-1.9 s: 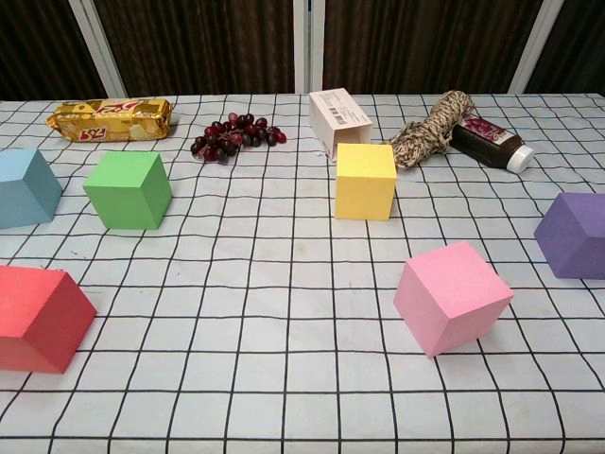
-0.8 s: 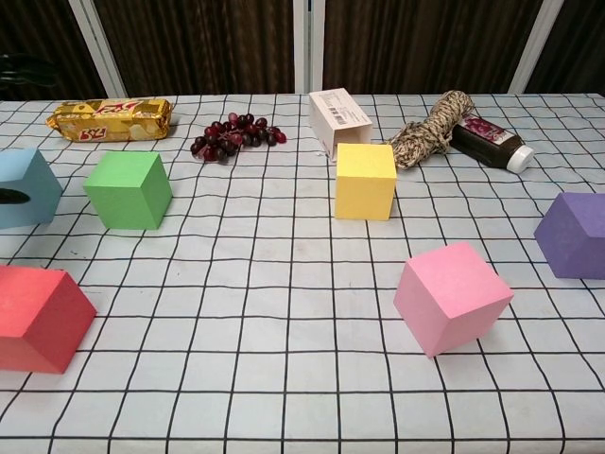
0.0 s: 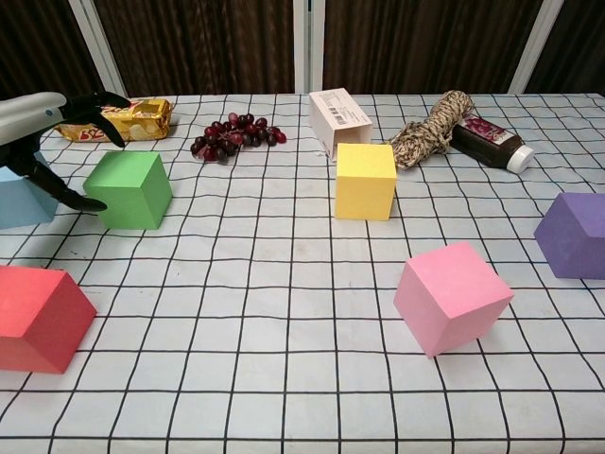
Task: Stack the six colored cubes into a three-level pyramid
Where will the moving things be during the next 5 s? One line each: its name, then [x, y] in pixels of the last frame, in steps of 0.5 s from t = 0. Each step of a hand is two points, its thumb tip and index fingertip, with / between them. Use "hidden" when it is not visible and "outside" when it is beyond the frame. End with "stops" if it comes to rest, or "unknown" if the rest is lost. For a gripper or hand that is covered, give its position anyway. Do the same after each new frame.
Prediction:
green cube: [129, 190] [129, 190] [162, 178] [206, 184] [228, 188] [232, 187] stops
blue cube: [17, 188] [17, 188] [17, 188] [17, 188] [17, 188] [17, 188] [17, 188] [17, 188] [17, 188] [17, 188] [33, 174]
left robot hand: [106, 207]/[130, 104] [125, 215]/[148, 116] [166, 197]/[182, 93] [212, 201]/[230, 100] [237, 205]/[256, 108] [239, 204]/[258, 106] [228, 197]/[251, 93] [97, 169]/[115, 53] [14, 190]/[26, 103] [19, 207]/[30, 114] [43, 193]/[52, 88]

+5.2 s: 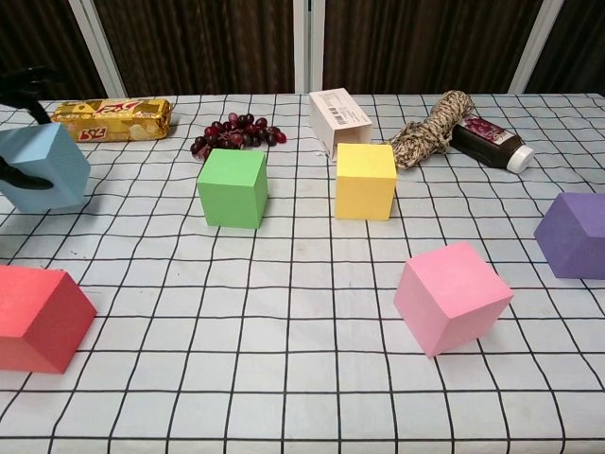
blue cube: [41, 167] [119, 168] [153, 178] [168, 183] [175, 184] [179, 185] [181, 184] stops
left robot hand: [53, 185]/[60, 76] [130, 188]/[163, 86] [165, 197]/[196, 99] [183, 201]/[213, 107] [192, 202]/[219, 108] [196, 202]/[220, 108] [198, 202]/[221, 108] [199, 205]/[221, 112] [201, 208]/[224, 116] [188, 200]/[211, 104] outside

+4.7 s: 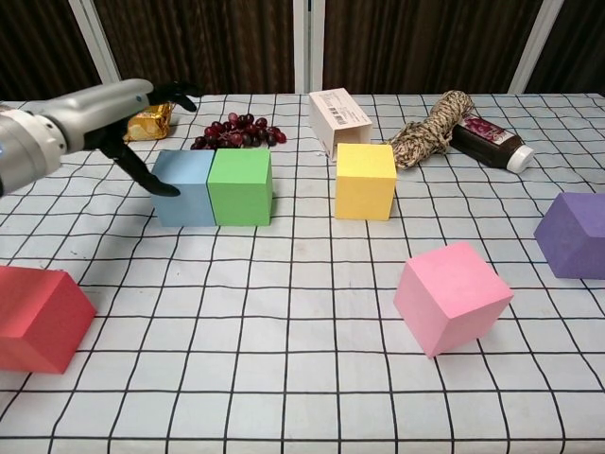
yellow cube: [365, 181] [365, 181] [365, 181] [365, 181] [345, 167] [319, 175] [301, 179] [296, 184] [293, 184] stops
right robot hand: outside [515, 170]/[473, 59] [403, 185]/[367, 89] [378, 197]/[345, 110] [357, 181]/[326, 92] [333, 187]/[294, 100] [314, 192]/[275, 105] [309, 197]/[272, 111] [307, 196]/[271, 111] [305, 198]/[271, 113] [305, 205]/[270, 118]

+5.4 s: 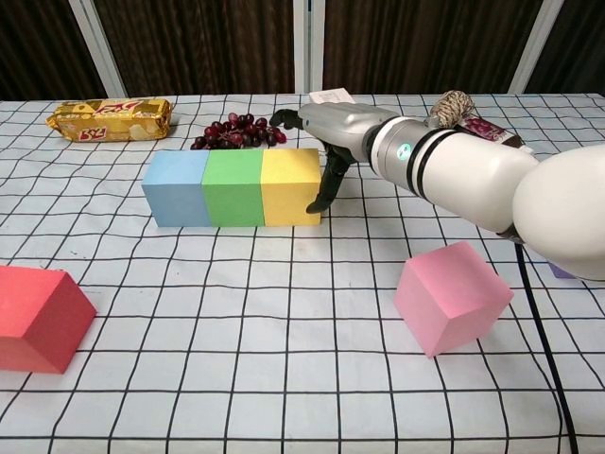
red cube: [26, 318] [26, 318] [26, 318] [26, 318] [20, 302] [9, 195] [74, 130] [151, 129] [169, 131] [179, 134] [185, 137]
left robot hand: outside outside [0, 317]/[8, 181] [0, 331]/[38, 203] [0, 321]/[50, 191] outside outside [145, 140]/[174, 36] [165, 142]/[194, 42] [175, 145]/[205, 47] [183, 147]/[213, 52]
right robot hand: [306, 211]/[270, 123] [310, 171]/[275, 70] [388, 101]/[365, 4] [424, 95]/[413, 0] [444, 104]/[426, 0] [473, 98]/[458, 0] [493, 89]/[487, 0] [502, 89]/[498, 0] [509, 95]/[505, 0] [519, 96]/[513, 0] [523, 100]/[518, 0]

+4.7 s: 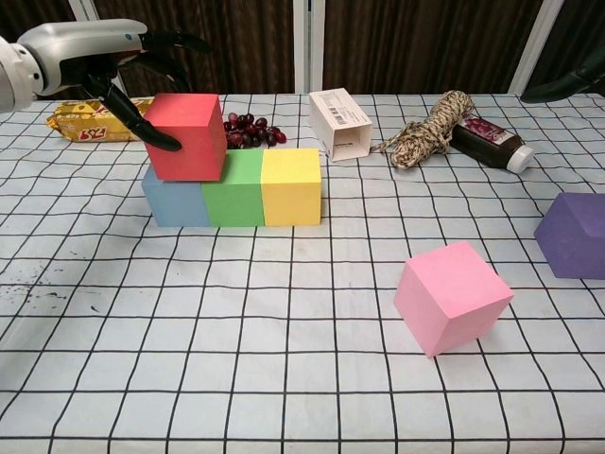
pink cube: [451, 298] [451, 298] [451, 298] [451, 298] [451, 298] [451, 298] [451, 298] [451, 298] [451, 298] [448, 294] [421, 212]
left robot hand: [181, 147]/[211, 50] [185, 147]/[215, 53] [187, 147]/[215, 53] [188, 150]/[214, 56] [184, 151]/[213, 56] [140, 139]/[170, 36] outside outside outside outside outside
right robot hand: [520, 98]/[515, 0] [525, 101]/[520, 0] [526, 101]/[520, 0] [526, 103]/[520, 0] [525, 104]/[520, 0] [521, 100]/[511, 0] [485, 121]/[451, 9] [504, 211]/[413, 98] [526, 292]/[408, 188] [496, 310]/[393, 206] [451, 228]/[372, 107]

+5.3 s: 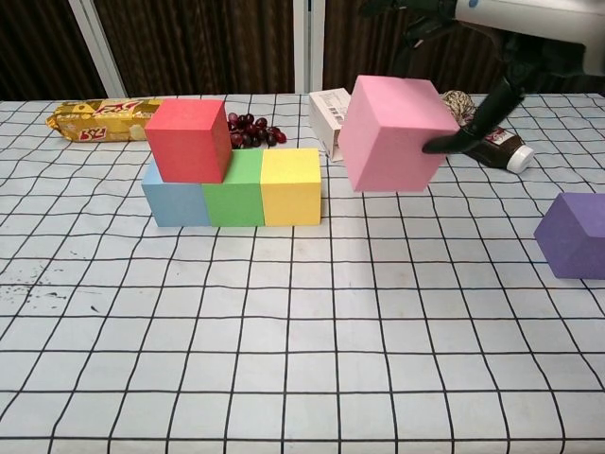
pink cube: [395, 133] [298, 104] [254, 121] [259, 129] [256, 135] [254, 138] [258, 133] [255, 137] stops
right robot hand: [423, 149]/[359, 11] [306, 111]/[264, 6] [263, 127]/[219, 25] [267, 135]/[224, 37] [264, 142]/[223, 45] [262, 145]/[223, 49] [265, 139]/[232, 43] [260, 142]/[234, 50] [256, 144]/[231, 52] stops

